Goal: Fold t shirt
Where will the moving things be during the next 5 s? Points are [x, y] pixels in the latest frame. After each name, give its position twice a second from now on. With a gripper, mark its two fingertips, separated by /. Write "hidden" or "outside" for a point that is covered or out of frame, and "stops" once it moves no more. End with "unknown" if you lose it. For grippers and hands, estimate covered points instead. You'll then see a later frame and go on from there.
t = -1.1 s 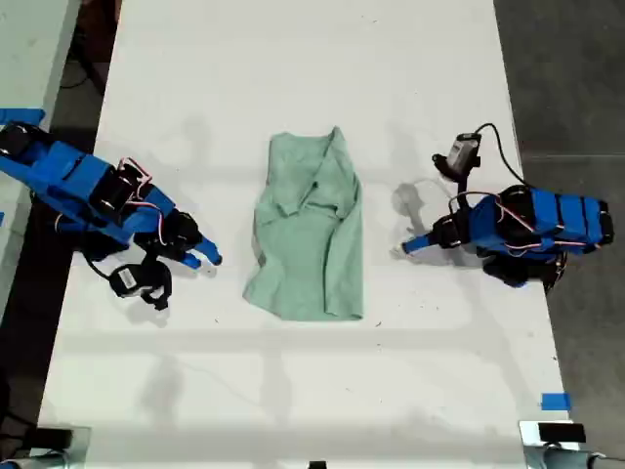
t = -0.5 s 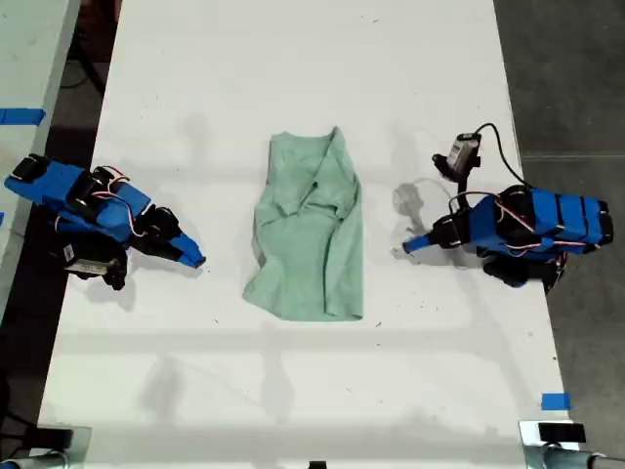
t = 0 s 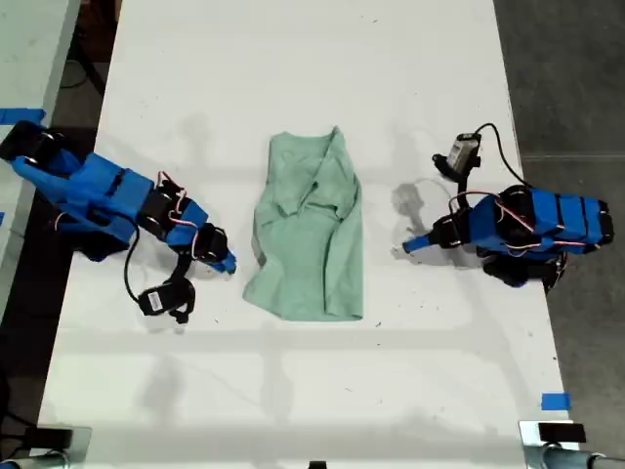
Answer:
robot's left gripper: [229, 272]/[230, 272] [254, 278]/[266, 282] [268, 271]/[274, 274] [267, 270]/[268, 271] [306, 272]/[306, 272] [330, 284]/[343, 292] [325, 281]/[334, 285] [303, 260]/[314, 260] [301, 252]/[313, 252] [227, 227]/[239, 224] [207, 254]/[210, 251]

